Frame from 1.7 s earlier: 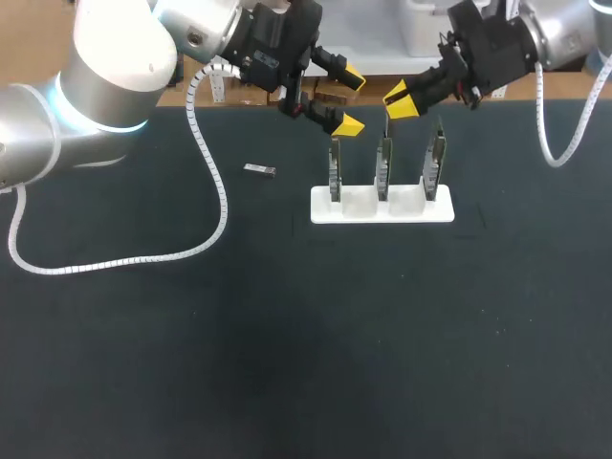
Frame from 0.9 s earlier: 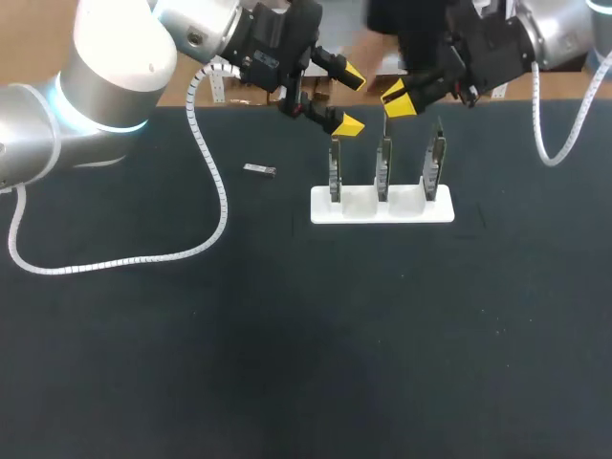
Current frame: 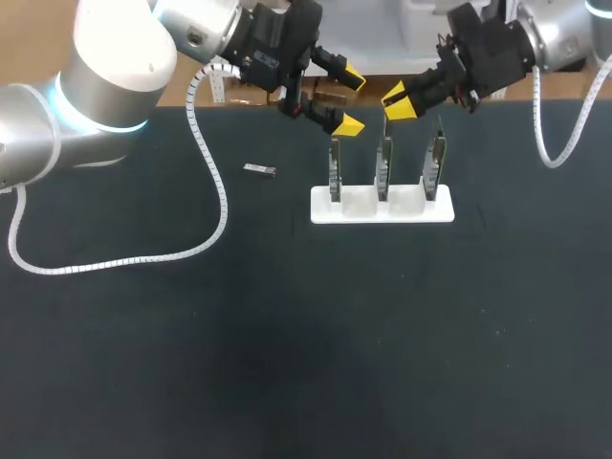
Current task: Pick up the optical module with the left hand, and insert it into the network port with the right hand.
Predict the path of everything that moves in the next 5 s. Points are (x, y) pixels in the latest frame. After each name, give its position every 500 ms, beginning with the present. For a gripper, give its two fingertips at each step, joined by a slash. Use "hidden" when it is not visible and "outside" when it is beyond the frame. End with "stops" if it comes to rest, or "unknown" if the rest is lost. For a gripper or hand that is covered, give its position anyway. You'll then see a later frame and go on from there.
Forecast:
silver optical module: (387, 113) (387, 118) (387, 124) (387, 125) (387, 125) (387, 125) (387, 125) (387, 128) (387, 131) stops
robot's right gripper: (386, 111)/(384, 105) (387, 116)/(385, 110) (387, 124)/(385, 118) (389, 127)/(381, 105) (393, 122)/(381, 84) (392, 107)/(389, 97) (385, 105)/(385, 105) (387, 117)/(387, 117) (386, 125)/(386, 125) (387, 127)/(386, 127) (391, 113)/(390, 110)

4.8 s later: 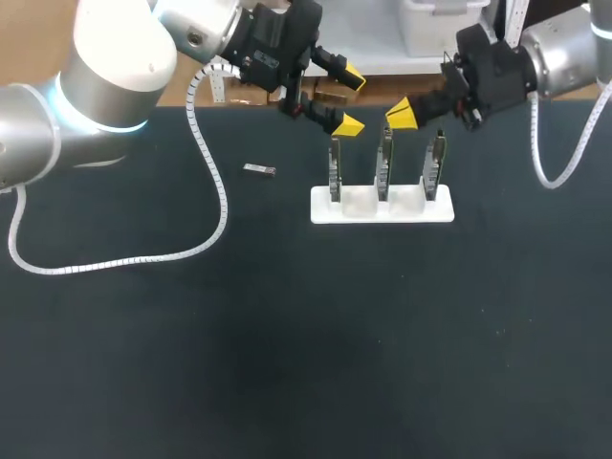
robot's left gripper: (360, 86)/(359, 127) (360, 86)/(359, 127) (361, 86)/(359, 127) (361, 86)/(359, 127) (360, 86)/(359, 127) (360, 86)/(359, 127) (360, 86)/(359, 127) (361, 86)/(359, 127) (330, 66)/(327, 108) (274, 100)/(269, 138) (263, 133)/(255, 171)
robot's right gripper: (388, 120)/(388, 120) (403, 118)/(396, 99) (443, 130)/(427, 94) (473, 127)/(457, 90) (496, 131)/(482, 93) (515, 128)/(495, 91) (504, 119)/(482, 87) stops

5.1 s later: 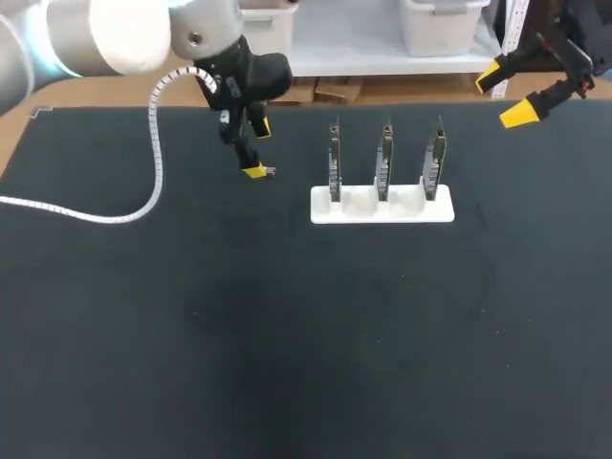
robot's left gripper: (264, 136)/(259, 173) (264, 136)/(259, 172) (255, 148)/(241, 186) (248, 148)/(236, 182) (264, 144)/(251, 177) (257, 157)/(245, 186) (258, 158)/(248, 188) (259, 158)/(249, 188) (261, 154)/(252, 186) (258, 160)/(250, 187) (252, 172)/(250, 177)

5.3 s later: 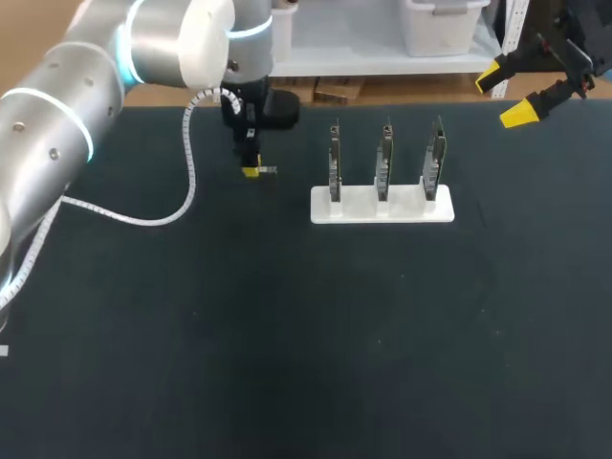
silver optical module: (261, 169) (276, 124) (285, 88) (295, 88) (316, 96) (319, 99) (332, 86) (355, 66) (386, 56) (426, 66) (450, 79)
robot's left gripper: (255, 168)/(254, 173) (270, 127)/(269, 131) (279, 93)/(277, 97) (289, 98)/(288, 102) (313, 109)/(312, 115) (312, 107)/(312, 113) (311, 108)/(312, 114) (325, 83)/(327, 90) (384, 65)/(387, 72) (421, 65)/(423, 72) (442, 96)/(444, 102)

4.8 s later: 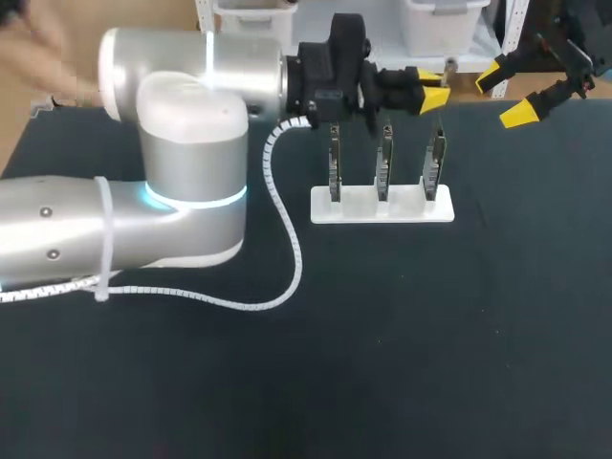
silver optical module: (447, 76) (455, 85) (461, 92) (463, 91) (461, 92) (460, 91) (460, 89) (459, 85) (458, 82) stops
robot's left gripper: (442, 86)/(444, 92) (441, 104)/(443, 110) (460, 102)/(462, 108) (461, 102)/(462, 108) (458, 104)/(459, 109) (456, 101)/(457, 107) (456, 101)/(457, 107) (455, 95)/(456, 100) stops

